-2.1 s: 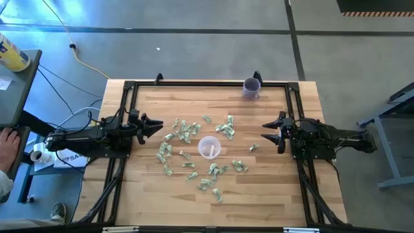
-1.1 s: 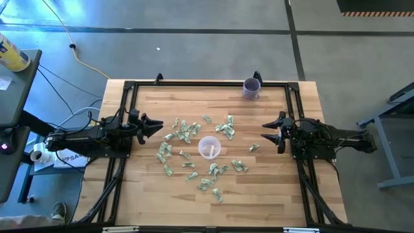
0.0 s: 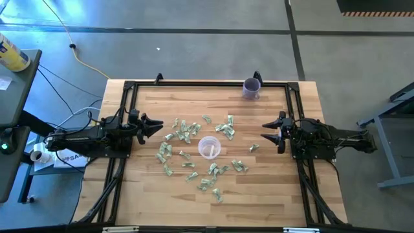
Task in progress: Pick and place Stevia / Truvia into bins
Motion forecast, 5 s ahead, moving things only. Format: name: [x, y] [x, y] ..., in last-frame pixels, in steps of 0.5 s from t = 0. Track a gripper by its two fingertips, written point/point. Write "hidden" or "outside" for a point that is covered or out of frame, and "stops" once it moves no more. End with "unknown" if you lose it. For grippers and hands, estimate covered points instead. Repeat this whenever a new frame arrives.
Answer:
robot's left gripper: [163, 123]/[163, 127] [163, 123]/[163, 127] [159, 113]/[160, 114] [158, 110]/[157, 108] [160, 112]/[158, 111] [162, 117]/[161, 117] [163, 119]/[162, 121] [164, 123]/[164, 125] stops
robot's right gripper: [261, 135]/[261, 126] [261, 135]/[261, 126] [261, 135]/[261, 126] [268, 116]/[267, 111] [275, 108]/[272, 105] [255, 141]/[257, 133] [253, 148]/[251, 140] [252, 150]/[250, 143] [255, 149]/[255, 148] [220, 135]/[221, 135] [208, 142]/[208, 142]

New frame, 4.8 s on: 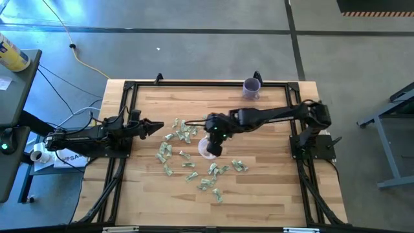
green sweetener packet: hidden hidden hidden hidden hidden [230, 120] [230, 122] hidden hidden [210, 153] [210, 153]
robot's left gripper: [164, 124]/[164, 125] [164, 125]/[164, 127] [164, 125]/[164, 127] [164, 126]/[164, 128] [164, 124]/[164, 126] [161, 116]/[162, 118] [161, 116]/[162, 118] [162, 118]/[163, 120] [163, 121]/[163, 122] [160, 121]/[161, 122] [166, 121]/[172, 123]
robot's right gripper: [209, 140]/[209, 140] [209, 142]/[209, 142] [210, 148]/[210, 148] [219, 133]/[225, 124] [234, 122]/[242, 117] [227, 120]/[237, 118] [230, 121]/[234, 120] [215, 116]/[216, 116] [209, 142]/[211, 138] [229, 136]/[235, 125] [249, 137]/[254, 126]

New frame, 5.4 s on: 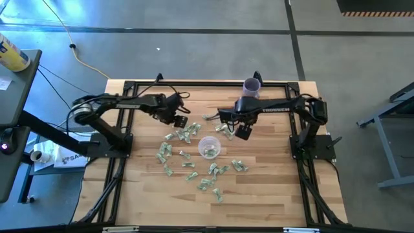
green sweetener packet: hidden [175, 123] hidden hidden hidden hidden [211, 149] stops
robot's left gripper: [173, 123]/[180, 125] [173, 118]/[175, 119] [181, 116]/[181, 116] [203, 139]/[204, 143] [192, 129]/[193, 134] [194, 133]/[195, 140] [201, 136]/[201, 145] [201, 139]/[201, 142] [193, 124]/[193, 125] [205, 142]/[205, 143] [205, 145]/[203, 151]
robot's right gripper: [250, 125]/[255, 114] [245, 118]/[251, 108] [253, 97]/[264, 88] [254, 114]/[264, 104] [252, 155]/[261, 146] [252, 148]/[261, 139] [253, 146]/[262, 138] [253, 145]/[262, 137] [255, 153]/[263, 143] [248, 167]/[253, 157] [246, 167]/[253, 158]

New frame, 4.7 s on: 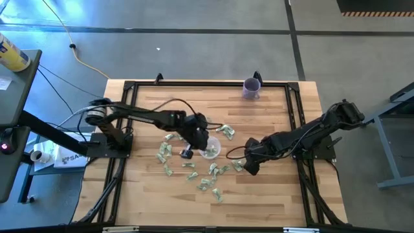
green sweetener packet: [236, 166] [236, 166] [238, 166] hidden hidden hidden [206, 153] hidden hidden hidden [208, 150]
green sweetener packet: [169, 137] [169, 137] [169, 137] [169, 137] hidden hidden hidden hidden hidden hidden [209, 148]
robot's left gripper: [205, 149]/[204, 151] [205, 134]/[202, 141] [172, 117]/[172, 123] [154, 124]/[156, 128] [159, 133]/[161, 136] [166, 132]/[170, 138] [173, 133]/[173, 134] [203, 124]/[203, 124] [207, 147]/[207, 149] [199, 135]/[200, 142] [172, 122]/[175, 127]
robot's right gripper: [249, 164]/[256, 155] [242, 170]/[249, 161] [245, 166]/[249, 161] [221, 150]/[221, 150] [214, 145]/[216, 139] [234, 139]/[239, 125] [246, 139]/[252, 127] [250, 140]/[257, 130] [239, 128]/[244, 117] [228, 133]/[234, 123] [223, 132]/[223, 119]

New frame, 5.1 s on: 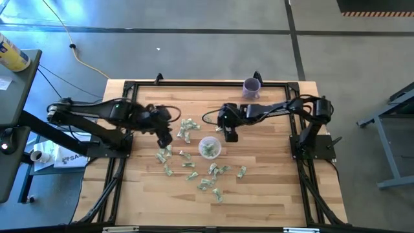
green sweetener packet: [221, 127] [221, 127] hidden hidden hidden hidden hidden [211, 148] stops
robot's left gripper: [169, 125]/[172, 129] [167, 133]/[170, 136] [167, 131]/[170, 135] [167, 127]/[170, 131] [163, 126]/[166, 130] [174, 128]/[178, 130] [177, 128]/[184, 132] [178, 130]/[182, 132] [181, 128]/[182, 129] [209, 130]/[209, 130] [210, 142]/[212, 145]
robot's right gripper: [223, 132]/[223, 120] [220, 134]/[220, 123] [223, 124]/[223, 122] [215, 128]/[215, 128] [215, 145]/[216, 135] [232, 137]/[236, 126] [233, 136]/[237, 125] [235, 132]/[239, 122] [238, 117]/[244, 107] [251, 112]/[258, 102] [251, 120]/[258, 110]

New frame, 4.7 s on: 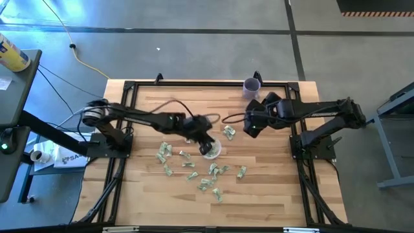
green sweetener packet: [187, 137] [187, 137] [187, 137] hidden hidden hidden hidden [210, 146] stops
robot's left gripper: [212, 141]/[212, 141] [207, 137]/[211, 143] [174, 133]/[179, 137] [177, 137]/[184, 139] [183, 138]/[190, 140] [186, 134]/[187, 134] [211, 136]/[211, 137] [206, 141]/[208, 144] [193, 125]/[196, 133] [172, 110]/[177, 115] [174, 110]/[178, 114]
robot's right gripper: [251, 117]/[259, 107] [251, 120]/[258, 110] [250, 116]/[257, 108] [248, 125]/[254, 118] [246, 124]/[253, 116] [244, 120]/[250, 112] [248, 120]/[256, 113] [249, 126]/[257, 119] [241, 121]/[247, 113] [233, 134]/[236, 125] [230, 134]/[233, 126]

